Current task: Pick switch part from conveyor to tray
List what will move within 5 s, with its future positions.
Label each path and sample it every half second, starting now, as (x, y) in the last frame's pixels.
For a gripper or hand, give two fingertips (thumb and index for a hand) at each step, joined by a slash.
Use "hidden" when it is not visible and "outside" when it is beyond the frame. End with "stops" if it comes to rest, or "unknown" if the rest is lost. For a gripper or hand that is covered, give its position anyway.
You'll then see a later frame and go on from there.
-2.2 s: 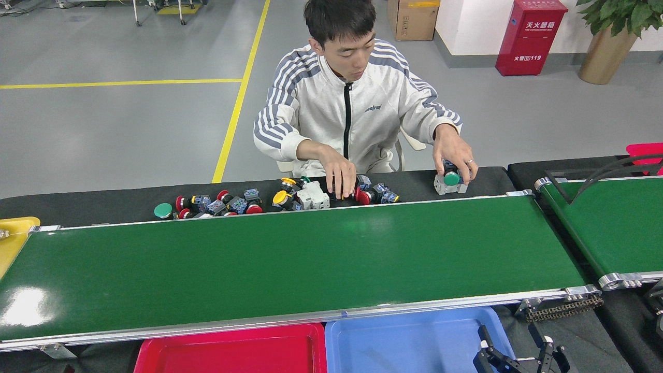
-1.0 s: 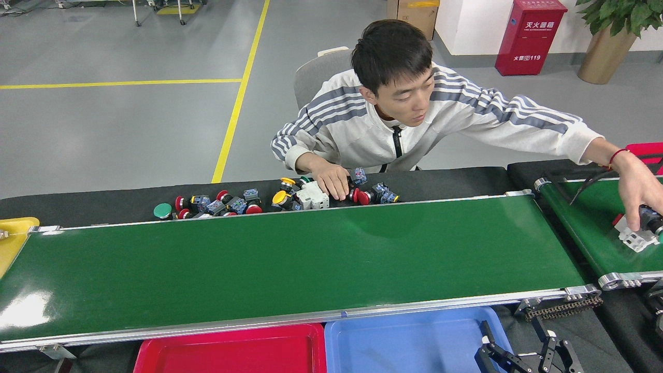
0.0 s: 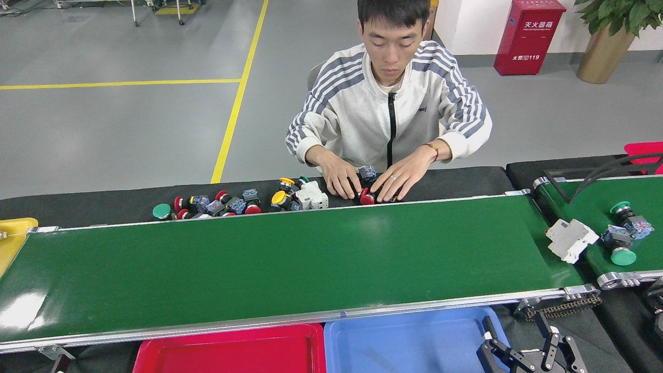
white circuit breaker: (572, 240) (537, 238) (513, 241) (491, 242) (473, 241) (450, 243) (414, 342) (406, 367) (404, 371) hidden hidden
green push-button switch: (618, 246) (574, 255) (533, 254) (511, 254) (480, 259) (460, 261) (442, 262) (423, 264) (403, 266) (382, 268) (366, 264)
green push-button switch: (632, 220) (605, 222) (568, 231) (527, 244) (508, 246) (485, 247) (461, 248) (440, 251) (421, 253) (403, 251) (384, 249)
red push-button switch: (373, 194) (374, 193) (480, 187) (634, 183) (622, 236) (574, 245) (526, 254) (504, 257) (485, 260) (465, 263) (444, 265)
green push-button switch: (387, 195) (391, 195) (496, 190) (644, 186) (630, 221) (599, 225) (555, 238) (531, 244) (513, 247) (493, 250) (473, 253)
red push-button switch: (354, 191) (365, 188) (376, 187) (384, 187) (386, 187) (389, 188) (440, 161) (542, 192) (643, 235) (616, 239) (574, 249)
yellow push-button switch: (290, 189) (291, 189) (292, 189) (292, 189) (293, 188) (293, 188) (288, 188) (287, 188) (287, 187) (395, 165) (544, 180)
green push-button switch: (302, 185) (304, 185) (304, 185) (305, 185) (306, 185) (306, 185) (301, 185) (300, 184) (301, 183) (403, 167) (550, 176)
green push-button switch: (367, 175) (358, 166) (368, 163) (393, 155) (349, 141) (367, 185) (424, 159) (534, 185) (642, 224) hidden hidden
red push-button switch: (218, 209) (219, 209) (219, 209) (221, 209) (223, 208) (223, 208) (219, 209) (221, 209) (224, 208) (228, 207) (230, 206)
red push-button switch: (192, 203) (193, 203) (194, 203) (195, 202) (197, 202) (197, 202) (193, 203) (195, 202) (198, 201) (202, 200) (205, 199)
red push-button switch: (193, 216) (194, 216) (195, 215) (196, 214) (198, 214) (198, 214) (194, 215) (196, 215) (199, 213) (203, 212) (207, 211)
green push-button switch: (163, 212) (164, 212) (165, 212) (166, 211) (168, 211) (168, 211) (164, 212) (166, 211) (169, 210) (174, 209) (177, 208)
hand on the left: (360, 189)/(352, 198) (364, 163)/(363, 190) (377, 165)/(380, 185) (403, 165)/(397, 180) (359, 140)/(367, 152) (360, 151)/(357, 176) (300, 177)/(285, 184) (296, 180)/(277, 187) (302, 175)/(278, 185) (393, 153)/(388, 165) (430, 153)/(437, 164)
hand on the right: (372, 190)/(379, 200) (371, 177)/(380, 202) (466, 184)/(488, 196) (607, 188)/(644, 187) (539, 172)/(561, 191) (368, 164)/(366, 188) (429, 155)/(438, 171) (528, 190)/(540, 206) (624, 234)/(638, 253) (522, 180)/(533, 203) (533, 175)/(546, 187)
robot's right gripper: (538, 314)/(490, 318) (539, 309)/(491, 313) (539, 278)/(493, 278) (513, 250)/(470, 251) (476, 242)/(456, 242) (452, 242)/(450, 242) (440, 318)/(410, 350) (483, 303)/(440, 306) (434, 278)/(391, 285) (400, 273)/(359, 282) (399, 263)/(359, 272)

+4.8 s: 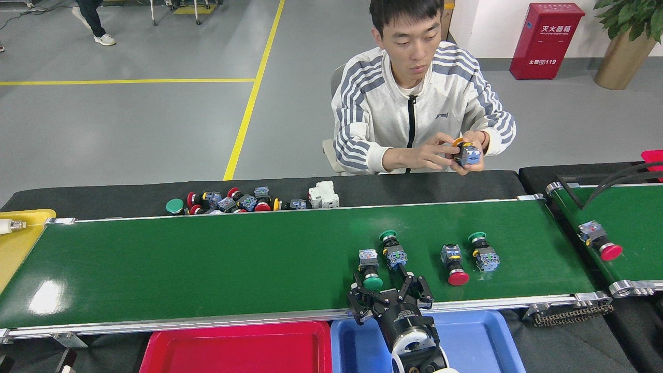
white circuit breaker: (323, 196) (324, 196) (330, 196) (410, 171) (525, 179) (619, 213) (601, 217) (583, 223) (561, 228) (545, 234) (534, 240)
green push-button switch: (370, 268) (361, 258) (360, 249) (323, 268) (240, 368) (236, 368) (238, 366) stops
green push-button switch: (393, 250) (374, 248) (375, 233) (357, 232) (333, 233) (309, 234) (290, 235) (269, 236) (249, 236) (237, 230) (213, 341)
red push-button switch: (454, 264) (433, 265) (422, 266) (400, 267) (374, 268) (348, 269) (327, 269) (305, 270) (283, 270) (260, 270) (243, 271)
green push-button switch: (483, 252) (462, 254) (448, 255) (422, 256) (398, 256) (372, 257) (351, 257) (329, 257) (307, 258) (286, 259) (270, 260)
red push-button switch: (600, 240) (544, 259) (529, 264) (505, 265) (480, 265) (455, 265) (433, 266) (414, 266) (394, 269) (310, 313) hidden
yellow push-button switch: (466, 151) (637, 215) (613, 239) (549, 260) (525, 261) (500, 260) (479, 261) (457, 261) (435, 262) (413, 264) (397, 267)
green push-button switch: (470, 155) (645, 200) (657, 228) (628, 247) (585, 253) (538, 265) (517, 267) (495, 268) (472, 268) (450, 270) (435, 275)
green push-button switch: hidden hidden hidden hidden hidden hidden hidden hidden (648, 254) (622, 258) (585, 282)
yellow push-button switch: (290, 204) (291, 204) (297, 204) (296, 204) (294, 204) (300, 202) (350, 197) (391, 189) (440, 171) (650, 223) (645, 232)
red push-button switch: (263, 200) (263, 200) (269, 199) (268, 199) (266, 199) (264, 200) (268, 199) (325, 191) (446, 179) (650, 234) (639, 247)
red push-button switch: (204, 199) (205, 199) (212, 197) (211, 197) (209, 197) (205, 199) (208, 198) (209, 198) (209, 198) (211, 198) (218, 197)
green push-button switch: (176, 208) (177, 207) (184, 205) (183, 205) (181, 206) (177, 207) (180, 206) (182, 206) (182, 205) (184, 205) (191, 203)
hand on the left: (452, 140)/(460, 151) (405, 169)/(410, 180) (367, 158)/(353, 163) (394, 156)/(391, 171) (397, 155)/(389, 165) (313, 188)/(279, 193) (329, 195)/(317, 203) (305, 189)/(298, 195) (338, 171)/(349, 186) (342, 171)/(351, 183) (277, 195)/(250, 205)
hand on the right: (457, 145)/(460, 168) (624, 212)/(649, 211) (644, 223)/(662, 242) (472, 152)/(477, 168) (528, 163)/(538, 180) (582, 183)/(611, 196) (397, 161)/(386, 169) (375, 183)/(369, 196) (426, 174)/(438, 184) (625, 215)/(656, 213) (486, 157)/(489, 166)
robot's left gripper: (14, 361)/(72, 355) (15, 360)/(72, 354) (24, 353)/(81, 348) (25, 352)/(81, 348) (27, 349)/(83, 345) (196, 265)/(238, 285) (246, 243)/(284, 259) (243, 237)/(279, 249) (248, 241)/(253, 242) (235, 233)/(237, 233) (182, 331)/(216, 363)
robot's right gripper: (400, 267)/(359, 275) (399, 256)/(360, 265) (372, 252)/(371, 253) (333, 259)/(332, 259) (278, 320)/(245, 364) (457, 308)/(411, 308) (465, 281)/(421, 277) (428, 268)/(413, 267) (399, 268)/(397, 268) (319, 312)/(306, 325) (320, 334)/outside

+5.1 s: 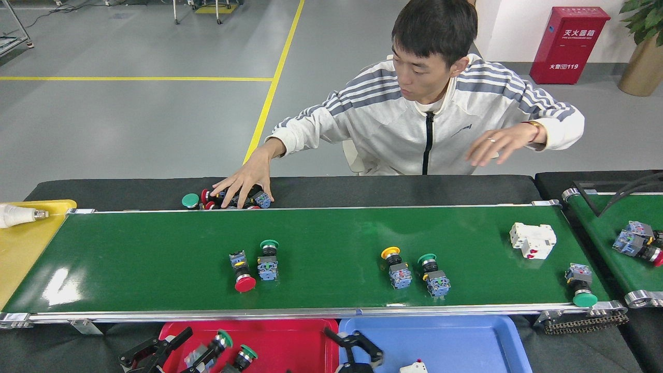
white circuit breaker: (532, 240) (512, 241) (493, 242) (473, 243) (450, 243) (422, 241) (398, 242) (385, 243) (365, 243) (342, 243) (320, 242)
green push-button switch: (210, 352) (204, 367) (206, 367) (208, 365) (207, 364) (204, 365) stops
red push-button switch: (241, 271) (217, 271) (197, 270) (178, 268) (159, 265) (149, 261) (170, 281) (212, 350) stops
green push-button switch: (268, 260) (244, 260) (224, 260) (205, 259) (182, 259) (168, 259) (190, 282) (238, 357) (257, 369) (261, 372) (262, 372)
yellow push-button switch: (396, 267) (372, 268) (351, 268) (330, 268) (308, 273) (283, 288) (256, 290) (239, 290) (216, 289) (192, 289) (169, 287)
green push-button switch: (433, 276) (409, 276) (389, 277) (364, 275) (326, 289) (258, 354) hidden hidden hidden hidden hidden
green push-button switch: (581, 285) (569, 287) (550, 288) (527, 289) (502, 288) (472, 287) (447, 287) (431, 290) (407, 291) (388, 282) (374, 269)
yellow push-button switch: (644, 233) (619, 237) (566, 234) (530, 237) (500, 237) (471, 235) (448, 235) (436, 237) (416, 237) (393, 237) (370, 235)
red push-button switch: (638, 249) (599, 276) (580, 282) (558, 283) (533, 282) (502, 281) (477, 280) (461, 282) (435, 278) (412, 269) (382, 253)
red push-button switch: (256, 197) (376, 186) (453, 166) (583, 226) (606, 261) (555, 267) (531, 267) (517, 271) (496, 272) (472, 272) (447, 271)
red push-button switch: (240, 202) (360, 185) (447, 164) (595, 221) (645, 248) (596, 257) (566, 274) (553, 280) (531, 281) (506, 280) (481, 281)
red push-button switch: (219, 197) (221, 196) (224, 195) (227, 194) (226, 194) (235, 198) (328, 191) (492, 165) (605, 217) (617, 237) (534, 242)
red push-button switch: (220, 208) (222, 208) (225, 207) (228, 207) (227, 207) (234, 204) (318, 195) (489, 172) (615, 216) (634, 226) (614, 230)
green push-button switch: (192, 203) (193, 202) (196, 201) (199, 200) (197, 201) (209, 200) (314, 184) (476, 142) hidden (661, 255) (643, 258)
hand on the left: (270, 198)/(239, 207) (377, 173)/(365, 195) (427, 159)/(455, 182) (430, 159)/(450, 174) (326, 185)/(307, 183) (251, 203)/(224, 205) (333, 180)/(323, 191) (491, 147)/(500, 163) (626, 204)/(629, 190) (467, 180)/(471, 182) (408, 169)/(414, 177)
hand on the right: (471, 151)/(471, 161) (398, 155)/(403, 172) (433, 156)/(443, 169) (565, 175)/(593, 185) (542, 182)/(563, 190) (478, 181)/(485, 190) (452, 168)/(454, 179) (477, 158)/(473, 170) (471, 177)/(471, 185) (460, 142)/(464, 153) (421, 67)/(419, 64)
robot's left gripper: (180, 332)/(214, 362) (108, 322)/(158, 327) (158, 298)/(202, 307) (148, 276)/(190, 280) (153, 272)/(193, 275) (154, 259)/(174, 257) (180, 283)/(190, 285) (206, 344)/(241, 367) (93, 334)/(142, 336) (113, 310)/(156, 322) (139, 288)/(177, 299)
robot's right gripper: (342, 329)/(305, 365) (478, 307)/(432, 306) (421, 287)/(380, 298) (368, 271)/(335, 286) (335, 278)/(334, 279) (280, 334)/outside (445, 318)/(402, 329) (495, 315)/(448, 315) (435, 297)/(392, 307) (430, 279)/(389, 289) (393, 273)/(388, 274)

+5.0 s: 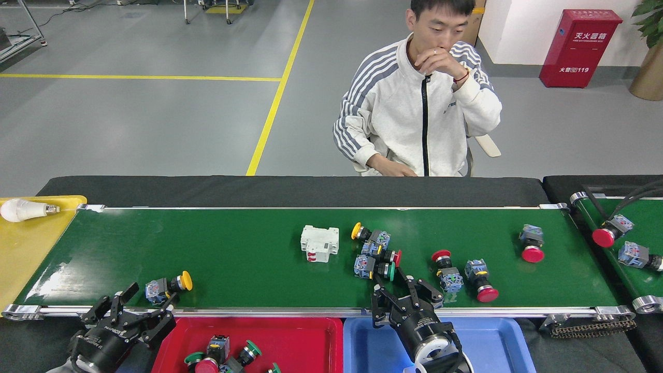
white circuit breaker: (319, 242) (295, 243) (277, 243) (250, 246) (231, 245) (214, 242) (189, 241) (160, 238) (176, 227) (295, 294) (377, 364)
green push-button switch: (199, 366) (197, 367) (198, 367) (192, 369) (192, 369) (195, 367) (194, 367) (188, 369) (185, 371) (194, 367) (201, 363)
yellow push-button switch: (169, 287) (159, 285) (181, 331) (178, 355) (177, 362) (180, 358) (179, 359) (174, 361) (169, 364) (178, 359) (187, 355)
green push-button switch: (374, 268) (333, 276) (255, 361) (259, 365) (271, 363) (271, 362) (271, 361) (268, 361) (266, 362) (274, 360) (280, 358)
yellow push-button switch: (370, 235) (346, 235) (328, 235) (302, 237) (283, 236) (266, 235) (242, 236) (217, 239) (208, 240) (198, 236) (187, 231)
red push-button switch: (381, 253) (356, 254) (338, 255) (310, 256) (290, 256) (272, 254) (247, 254) (219, 256) (196, 260) (185, 254) (172, 250)
red push-button switch: (446, 271) (421, 270) (401, 271) (372, 271) (352, 271) (332, 270) (305, 272) (273, 277) (247, 279) (235, 275) (219, 272)
red push-button switch: (481, 281) (455, 280) (434, 281) (405, 281) (385, 281) (363, 280) (333, 295) (254, 354) (247, 356) (257, 352) (265, 349)
red push-button switch: (531, 242) (507, 242) (489, 243) (461, 242) (444, 243) (424, 243) (400, 242) (372, 242) (348, 243) (336, 243) (324, 243)
red push-button switch: (613, 230) (575, 251) (557, 255) (530, 253) (511, 254) (491, 255) (466, 253) (437, 251) (413, 251) (402, 254) (387, 255)
green push-button switch: (642, 258) (599, 289) (580, 295) (557, 295) (552, 301) (530, 303) (502, 301) (471, 297) (446, 298) (431, 302) (413, 303)
hand on the left: (408, 169)/(414, 177) (408, 169)/(413, 177) (407, 170)/(411, 178) (407, 170)/(411, 178) (410, 170)/(414, 178) (408, 170)/(412, 178) (404, 170)/(408, 178) (397, 169)/(401, 177) (393, 168)/(397, 176) (403, 170)/(407, 178) (415, 172)/(419, 180)
hand on the right: (420, 65)/(417, 61) (452, 167)/(451, 174) (444, 173)/(443, 180) outside outside outside outside outside outside outside outside
robot's left gripper: (140, 287)/(177, 298) (164, 287)/(167, 288) (166, 336)/(201, 353) (139, 349)/(180, 360) (84, 320)/(133, 321) (172, 256)/(208, 265) (165, 254)/(201, 258) (159, 250)/(163, 250) (172, 237)/(176, 238) (301, 313)/(306, 318) (334, 344)/outside
robot's right gripper: (392, 273)/(388, 274) (361, 276)/(358, 277) (298, 330)/(260, 370) (470, 317)/(424, 321) (427, 283)/(383, 290) (370, 279)/(352, 284) (337, 287)/(336, 287) (290, 319)/(253, 359) (476, 343)/(429, 349) (495, 310)/(448, 316) (440, 293)/(405, 307)

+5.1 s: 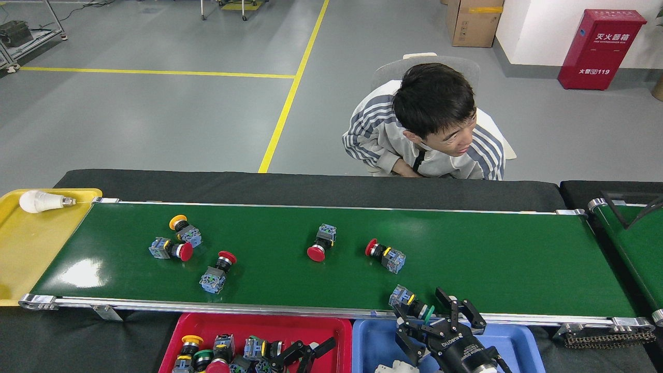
white circuit breaker: (385, 372) (387, 372) hidden hidden (379, 371) (378, 371) (378, 371) (377, 371) (371, 370) (355, 368) (366, 368)
green push-button switch: (240, 366) (240, 366) (238, 366) (230, 368) (222, 370) (221, 371) (222, 371) (221, 371) (218, 372) hidden hidden
green push-button switch: (202, 363) (202, 363) (200, 364) (190, 368) (180, 372) (178, 372) hidden hidden hidden hidden hidden
red push-button switch: (222, 353) (222, 353) (219, 354) (210, 358) (201, 364) (200, 367) (201, 369) (200, 369) (197, 371) hidden hidden
yellow push-button switch: (187, 354) (187, 354) (185, 356) (175, 361) (166, 367) (164, 369) (164, 369) (162, 369) (157, 371) hidden (148, 371)
green push-button switch: (281, 357) (281, 357) (278, 355) (268, 354) (260, 357) (258, 359) (259, 360) (257, 360) (251, 362) (234, 368) (246, 364)
yellow push-button switch: (185, 230) (164, 230) (142, 231) (107, 238) (69, 247) (40, 251) (18, 258) (4, 271) (0, 274) hidden hidden
red push-button switch: (171, 250) (148, 249) (125, 249) (89, 257) (50, 267) (20, 273) (0, 278) hidden hidden hidden hidden
red push-button switch: (218, 271) (193, 271) (169, 272) (133, 279) (125, 296) (161, 330) (187, 369) (186, 369) (183, 371) hidden hidden
red push-button switch: (266, 349) (266, 349) (262, 353) (250, 358) (240, 362) (239, 362) (241, 362) (240, 362) (233, 365) (213, 371) (225, 367)
red push-button switch: (322, 242) (300, 241) (276, 241) (243, 244) (208, 249) (182, 251) (159, 253) (136, 255) (102, 262) (49, 282) (83, 283)
red push-button switch: (385, 255) (362, 255) (338, 254) (305, 255) (270, 258) (243, 260) (221, 261) (197, 264) (164, 270) (113, 286) (122, 284)
green push-button switch: (411, 304) (395, 303) (335, 340) (302, 365) (294, 368) (293, 369) (293, 370) (292, 370) (286, 371) (270, 372) (280, 371)
hand on the left: (416, 172)/(421, 180) (416, 172)/(420, 180) (411, 171)/(415, 180) (402, 169)/(406, 178) (394, 168)/(398, 177) (391, 168)/(395, 176) (391, 168)/(395, 176) (389, 168)/(393, 176) (381, 167)/(385, 175) (353, 166)/(357, 174) (365, 166)/(370, 174)
robot's left gripper: (334, 344)/outside (170, 304)/(214, 313) (113, 304)/(158, 312) (104, 289)/(147, 293) (118, 287)/(122, 287) (153, 351)/(193, 365) (119, 356)/(164, 365) (52, 334)/(103, 337) (61, 277)/(103, 279) (35, 290)/(66, 284) (93, 272)/(96, 272)
robot's right gripper: (431, 290)/(403, 302) (394, 299)/(394, 299) (322, 311)/(289, 353) (466, 294)/(423, 303) (568, 332)/(517, 322) (564, 328)/(513, 322) (559, 326)/(508, 322) (555, 322)/(505, 319) (548, 319)/(499, 318) (507, 298)/(462, 305) (505, 304)/(460, 310)

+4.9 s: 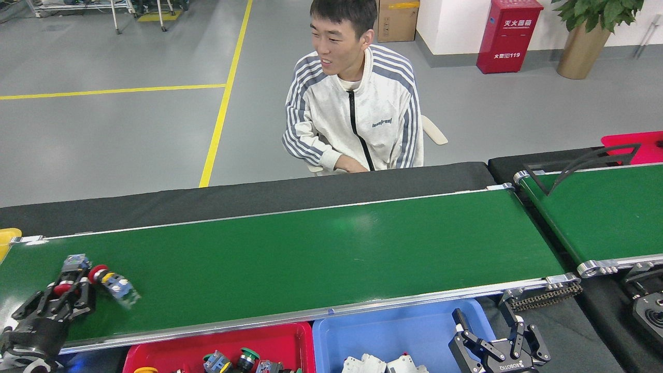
white circuit breaker: (405, 368) (416, 371) (419, 372) (421, 372) (413, 372) stops
white circuit breaker: (364, 368) (380, 370) (385, 371) (387, 372) (378, 371) (372, 370) stops
yellow push-button switch: (146, 372) (164, 367) (170, 365) (173, 364) (163, 369) (156, 371) stops
green push-button switch: (243, 365) (261, 358) (266, 356) (268, 356) (259, 360) (253, 362) (247, 365) (251, 362) stops
yellow push-button switch: hidden (13, 264) (16, 262) (19, 261) (4, 270) (0, 275) hidden hidden (0, 275) hidden hidden
red push-button switch: hidden (193, 365) (193, 364) (191, 364) (184, 369) (180, 372) hidden (178, 372) stops
red push-button switch: (223, 368) (243, 360) (249, 358) (250, 358) (241, 362) (234, 365) stops
red push-button switch: (70, 275) (164, 335) (171, 365) (126, 372) hidden hidden hidden hidden hidden hidden hidden
red push-button switch: (114, 284) (173, 287) (169, 288) (146, 288) (110, 296) (74, 305) (46, 312) (86, 302) (170, 334) (245, 338) (253, 338)
green push-button switch: (278, 372) (294, 369) (299, 368) (301, 367) (293, 370) (287, 371) stops
hand on the left: (362, 166)/(366, 174) (391, 167)/(395, 177) (399, 168)/(403, 177) (400, 169)/(404, 177) (389, 167)/(393, 176) (380, 166)/(384, 175) (369, 166)/(373, 174) (375, 166)/(379, 175) (380, 166)/(384, 175) outside (283, 180)/(276, 189)
hand on the right: outside outside outside outside outside outside outside outside outside (390, 162)/(395, 168) (360, 145)/(356, 152)
robot's left gripper: (78, 275)/(81, 274) (168, 322)/(189, 333) (151, 356)/(190, 372) (51, 365)/(102, 367) (42, 346)/(91, 348) (32, 315)/(76, 314) (49, 305)/(72, 304) (86, 296)/(90, 297) (164, 344)/(204, 365) (61, 367)/(113, 372) outside
robot's right gripper: (504, 304)/(459, 310) (537, 307)/(490, 308) (550, 310)/(503, 309) (553, 311)/(505, 309) (551, 313)/(503, 312) (551, 314)/(503, 312) (545, 312)/(497, 312) (545, 312)/(497, 312) (546, 315)/(498, 315) (547, 311)/(499, 311) (550, 310)/(501, 310)

